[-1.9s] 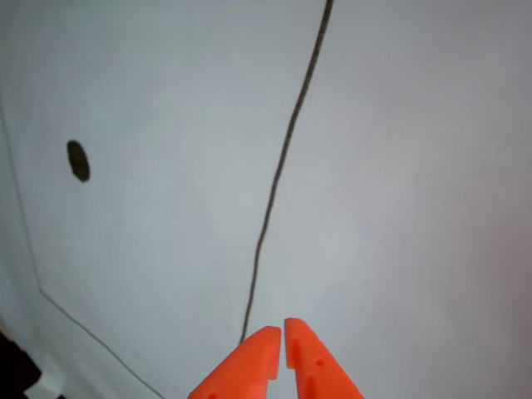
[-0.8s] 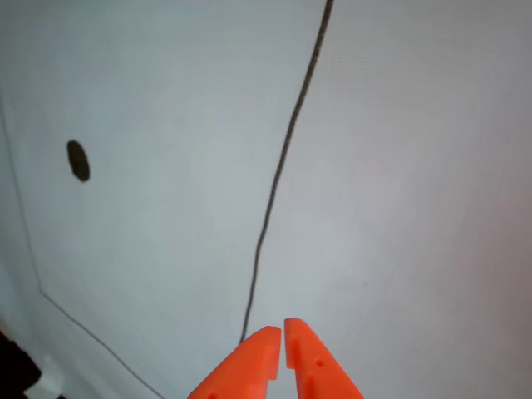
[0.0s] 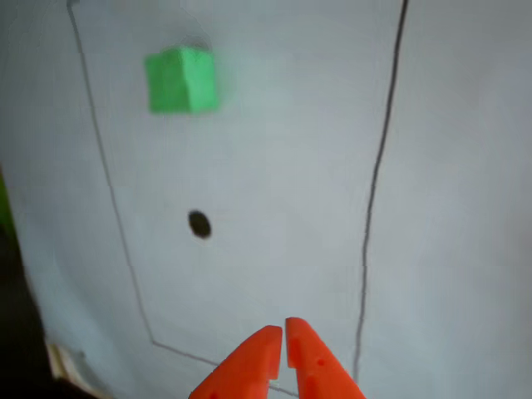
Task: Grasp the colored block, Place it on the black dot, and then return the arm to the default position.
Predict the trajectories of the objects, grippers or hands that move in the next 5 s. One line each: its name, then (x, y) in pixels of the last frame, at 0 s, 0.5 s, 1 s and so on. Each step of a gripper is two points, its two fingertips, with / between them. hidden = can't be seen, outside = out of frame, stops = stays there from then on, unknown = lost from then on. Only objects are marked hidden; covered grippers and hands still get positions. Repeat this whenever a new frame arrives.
green block: (182, 81) (161, 182) (207, 231) (235, 248) (238, 250) (241, 253) (165, 258) (147, 347) (188, 325) (227, 316) (241, 313)
orange gripper: (278, 327)/(291, 318) (278, 327)/(292, 318) (278, 327)/(292, 318) (246, 325)/(291, 319) (191, 323)/(291, 319) (136, 320)/(290, 320) (38, 340)/(290, 319) (38, 341)/(290, 321) (38, 339)/(290, 318) (163, 320)/(295, 320) (181, 324)/(302, 320)

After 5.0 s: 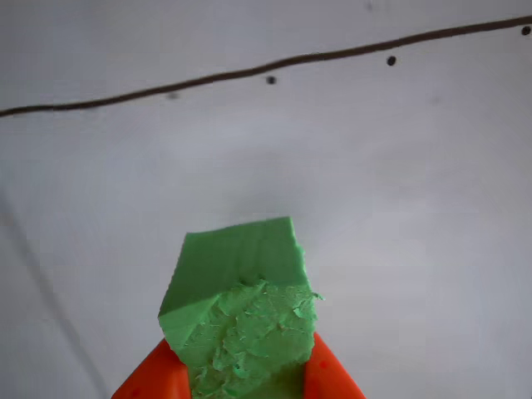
green block: (241, 313) (241, 313) (241, 313) (241, 313) (241, 313) (241, 313) (241, 313) (241, 313) (243, 266) (246, 219) (223, 167)
orange gripper: (181, 324)/(302, 320) (181, 324)/(302, 320) (181, 324)/(302, 320) (181, 324)/(302, 320) (181, 324)/(302, 320) (181, 324)/(302, 320) (181, 324)/(302, 320) (181, 324)/(302, 320) (112, 340)/(297, 320) (42, 356)/(293, 321) (0, 366)/(290, 320)

